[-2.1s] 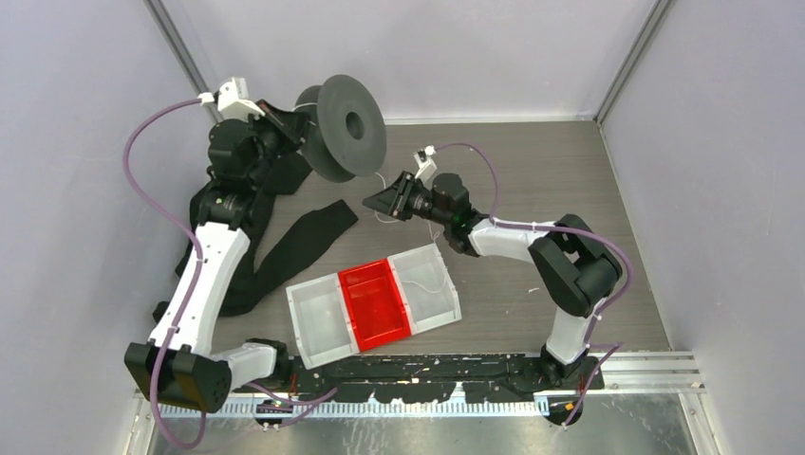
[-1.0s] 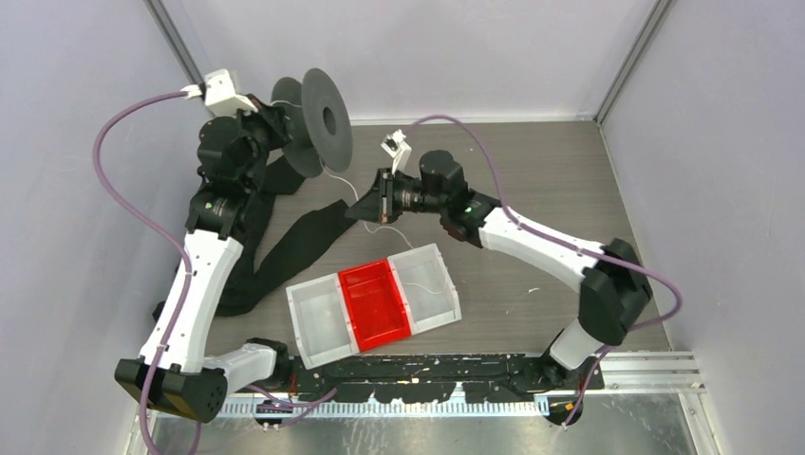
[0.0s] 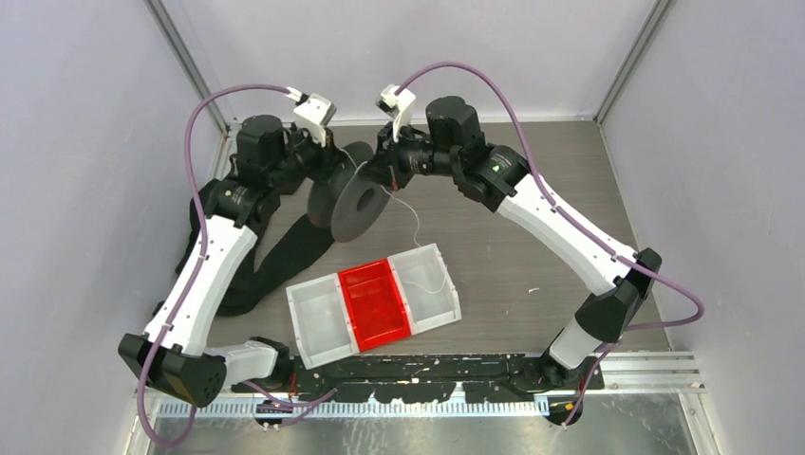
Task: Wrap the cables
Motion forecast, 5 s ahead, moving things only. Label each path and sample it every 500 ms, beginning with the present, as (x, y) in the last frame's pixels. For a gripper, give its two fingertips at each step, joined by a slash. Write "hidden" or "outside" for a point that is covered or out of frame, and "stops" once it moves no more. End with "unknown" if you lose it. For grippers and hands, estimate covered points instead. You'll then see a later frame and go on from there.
dark grey spool: (348, 192) (351, 191) (349, 173) (343, 150) (344, 142) (349, 136) (350, 120) (347, 103) (354, 138) (360, 176) (363, 188)
thin white cable: (402, 207) (412, 201) (410, 194) (403, 190) (404, 189) (416, 155) (409, 149) (384, 172) (371, 184) (392, 186) (394, 190)
robot's left gripper: (344, 153)/(345, 154) (345, 151)/(346, 152) (339, 135)/(340, 136) (323, 105)/(325, 106) (320, 101)/(321, 101) (323, 96)/(325, 97) (324, 82)/(326, 82) (304, 74)/(305, 73) (333, 107)/(335, 107) (358, 140)/(359, 141) (361, 150)/(363, 151)
robot's right gripper: (362, 171)/(362, 171) (399, 156)/(403, 154) (400, 170)/(419, 166) (403, 194)/(423, 189) (404, 210)/(406, 210) (445, 167)/(445, 167) (431, 179)/(431, 179) (386, 217)/(386, 217) (355, 189)/(355, 189) (368, 171)/(368, 170) (411, 148)/(418, 145)

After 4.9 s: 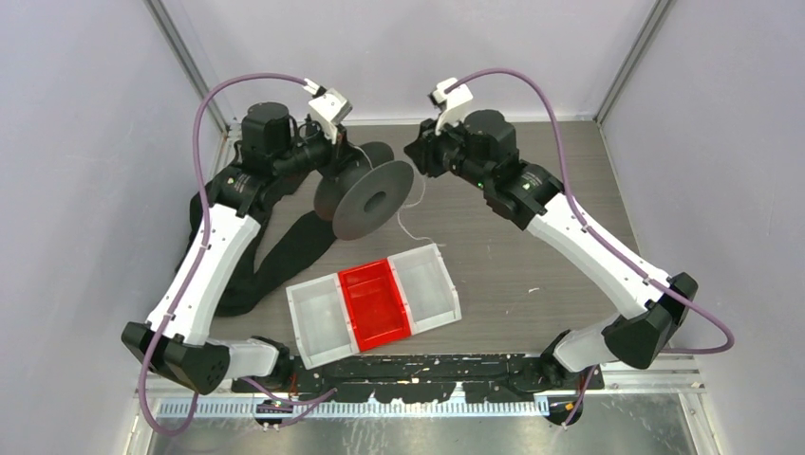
dark grey spool: (364, 191) (356, 165) (345, 125) (348, 126) (349, 124) stops
thin white cable: (400, 196) (358, 151) (342, 115) (345, 116) (346, 114) (347, 115) (348, 115) (348, 113) (348, 109) (350, 111) (352, 120)
robot's left gripper: (361, 151)/(362, 152) (347, 123)/(348, 124) (321, 81)/(322, 82) (321, 83)/(323, 84) (321, 79)/(323, 79) stops
robot's right gripper: (406, 149)/(412, 146) (429, 170)/(454, 164) (408, 208)/(432, 192) (373, 220)/(395, 196) (357, 202)/(381, 179) (361, 182)/(371, 175) (370, 181)/(370, 181) (374, 200)/(397, 181) (360, 194)/(385, 170) (359, 164)/(367, 157) (365, 200)/(366, 200)

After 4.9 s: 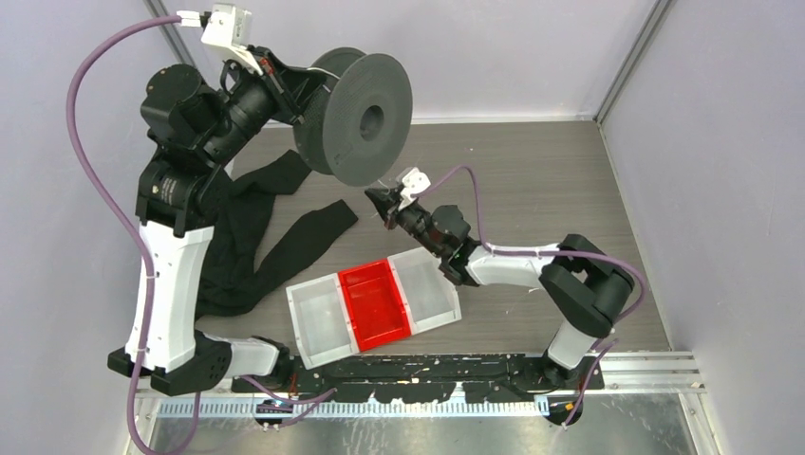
dark grey spool: (352, 116) (357, 152) (357, 189) (358, 224) (365, 218) (370, 185) (366, 159) (355, 158) (354, 144) (359, 142) (363, 140)
thin white cable: (351, 113) (356, 163) (363, 178) (373, 198) (374, 197) (371, 173) (366, 156) (356, 161) (358, 154) (361, 150) (364, 147)
robot's left gripper: (321, 71)/(322, 71) (336, 115)/(338, 115) (352, 142)/(354, 143) (364, 184)/(365, 185) (366, 176)/(367, 177) (356, 139)/(357, 140) (338, 122)/(339, 122) (315, 140)/(316, 139) (311, 138)/(312, 137) (317, 133)/(317, 132) (323, 133)/(323, 133)
robot's right gripper: (367, 189)/(367, 189) (347, 214)/(347, 214) (373, 200)/(373, 200) (407, 187)/(407, 187) (423, 210)/(423, 210) (406, 204)/(406, 204) (397, 199)/(397, 198) (379, 197)/(380, 197) (367, 177)/(367, 177) (373, 160)/(373, 161) (381, 154)/(380, 154)

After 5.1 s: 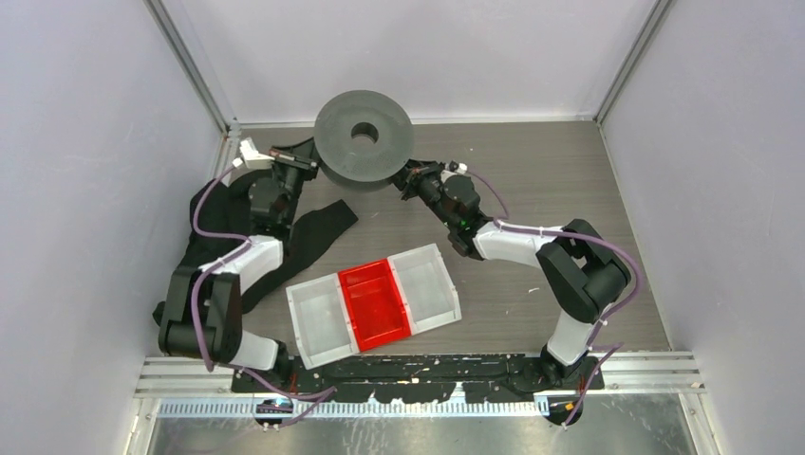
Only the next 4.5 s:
dark grey spool: (364, 140) (370, 153) (388, 175) (406, 178) (419, 178) (420, 170) (420, 170) (430, 169) stops
thin white cable: (365, 147) (371, 161) (391, 184) (409, 187) (421, 187) (423, 180) (423, 180) (434, 180) stops
robot's left gripper: (325, 134)/(325, 133) (333, 144)/(333, 143) (357, 167)/(357, 167) (379, 170)/(380, 169) (389, 175)/(390, 172) (395, 193)/(398, 186) (388, 192)/(396, 179) (380, 201)/(393, 185) (355, 188)/(380, 180) (294, 217)/(332, 210)
robot's right gripper: (381, 155)/(381, 156) (385, 177)/(385, 179) (405, 200)/(403, 205) (423, 197)/(422, 198) (440, 194)/(438, 200) (441, 196)/(439, 204) (451, 205)/(449, 216) (477, 194)/(476, 211) (532, 170)/(554, 202) (576, 198)/(612, 225)

